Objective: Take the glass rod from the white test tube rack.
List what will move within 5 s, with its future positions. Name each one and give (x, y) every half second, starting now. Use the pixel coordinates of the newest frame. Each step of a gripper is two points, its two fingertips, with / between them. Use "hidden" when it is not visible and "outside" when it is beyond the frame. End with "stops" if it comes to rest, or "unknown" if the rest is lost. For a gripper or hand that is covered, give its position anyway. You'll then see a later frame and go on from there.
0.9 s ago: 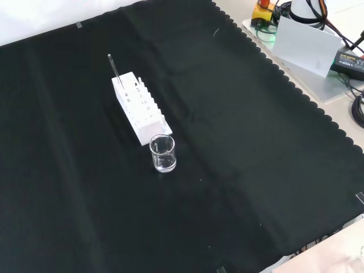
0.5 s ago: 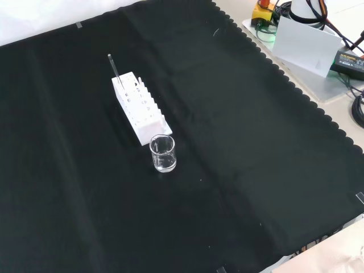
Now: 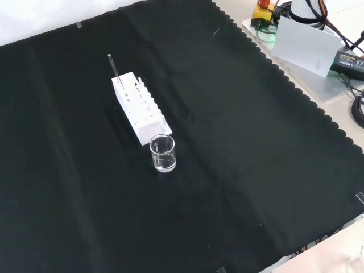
robot gripper: outside outside outside outside outside outside outside outside (82, 25)/(122, 29) (78, 38)/(117, 40) (82, 45)/(116, 45)

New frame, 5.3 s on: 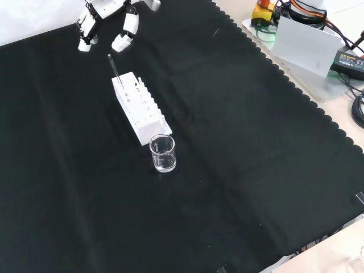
clear glass rod: (120, 81) (120, 81) (120, 81) (120, 81) (120, 81) (120, 81) (120, 81) (121, 76) (122, 66) (128, 57) (134, 49)
robot gripper: (84, 49)/(116, 48) (90, 56)/(119, 53) (94, 61)/(119, 58) (99, 66)/(118, 62) (104, 69)/(117, 64) (107, 69)/(116, 66) (109, 69)/(117, 67) (112, 62)/(119, 59) (115, 51)/(122, 48) (122, 40)/(129, 37) (129, 31)/(136, 28)

